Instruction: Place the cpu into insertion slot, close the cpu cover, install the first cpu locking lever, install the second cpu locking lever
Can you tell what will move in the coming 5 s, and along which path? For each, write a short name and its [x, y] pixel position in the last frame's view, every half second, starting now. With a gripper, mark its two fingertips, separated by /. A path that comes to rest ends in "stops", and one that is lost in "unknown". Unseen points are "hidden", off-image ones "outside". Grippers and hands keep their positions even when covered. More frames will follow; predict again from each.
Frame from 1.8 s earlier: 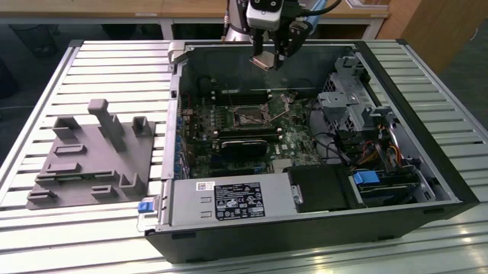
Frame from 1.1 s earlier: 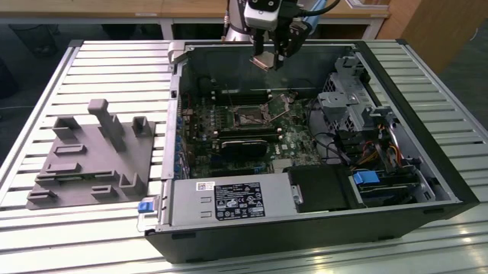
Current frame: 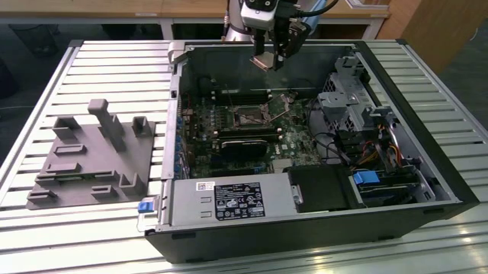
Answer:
silver CPU chip: [265, 61] [265, 61] [265, 61] [265, 62] [265, 63] [265, 65] [265, 66] [265, 68] [265, 70] stops
gripper: [275, 78]/[259, 66] [275, 79]/[260, 66] [275, 79]/[260, 66] [275, 79]/[260, 67] [274, 80]/[261, 68] [274, 83]/[261, 69] [273, 85]/[262, 71] [272, 87]/[263, 72] [272, 88]/[263, 74] stops

